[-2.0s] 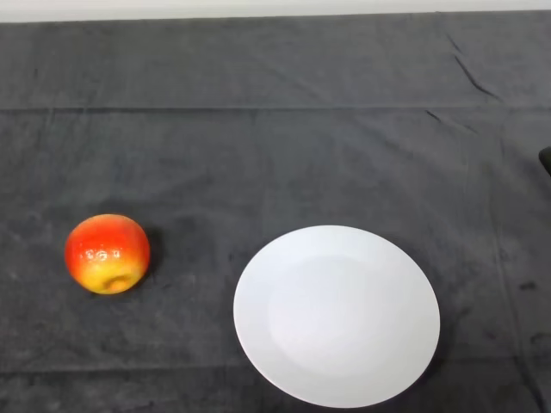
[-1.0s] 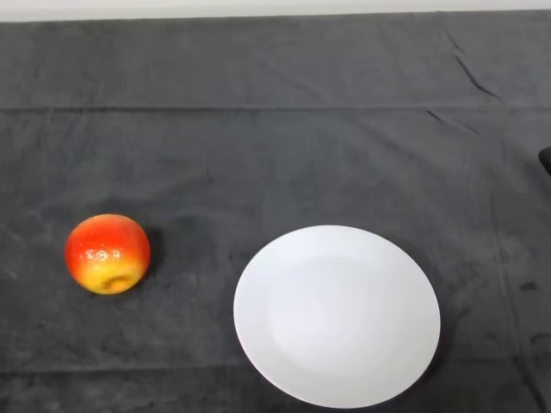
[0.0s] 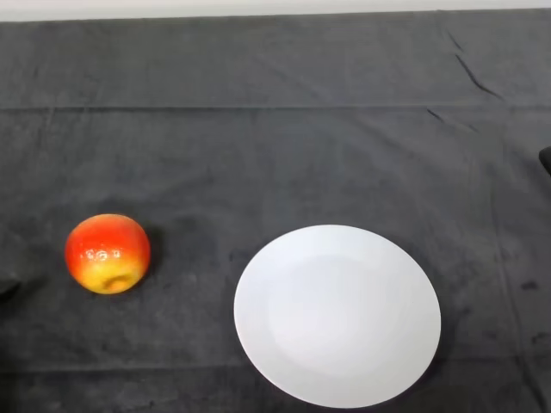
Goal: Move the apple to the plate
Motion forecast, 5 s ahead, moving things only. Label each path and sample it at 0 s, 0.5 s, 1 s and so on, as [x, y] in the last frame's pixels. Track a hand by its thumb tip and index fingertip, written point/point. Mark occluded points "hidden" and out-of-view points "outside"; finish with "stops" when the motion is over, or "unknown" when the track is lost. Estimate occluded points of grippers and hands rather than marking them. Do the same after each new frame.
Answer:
red and yellow apple: [108, 254] [108, 254] [118, 249] [146, 230] [166, 222] [169, 222] [190, 219] [193, 208] [208, 174] [257, 188] [297, 227]
left robot hand: [19, 282]/[0, 185] [79, 282]/[0, 176] [125, 292]/[0, 168] [158, 265]/[7, 138] [198, 262]/[71, 127] [229, 268]/[119, 131] [233, 253]/[201, 173] [238, 244]/[204, 162] [248, 215]/[219, 122] [291, 231]/[273, 135] [325, 275]/[323, 176]

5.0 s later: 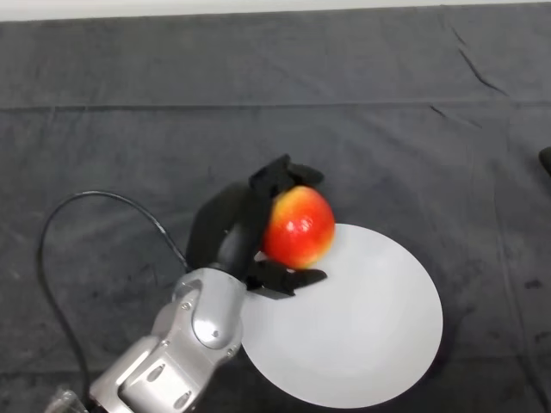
red and yellow apple: [297, 227] [337, 262] [356, 266] [356, 268] [347, 262] [341, 257] [329, 272] [303, 299] [294, 284] [326, 242] [348, 273]
left robot hand: [325, 275]/[323, 176] [361, 312]/[368, 213] [377, 318]/[390, 218] [378, 323]/[378, 188] [368, 318]/[354, 158] [341, 308]/[318, 127] [283, 265]/[214, 80] [191, 253]/[64, 86] [99, 234]/[0, 90] [8, 226]/[0, 108] outside

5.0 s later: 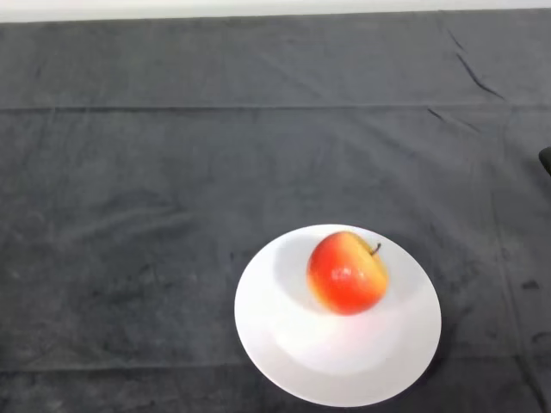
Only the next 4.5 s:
red and yellow apple: [348, 273] [354, 292] stops

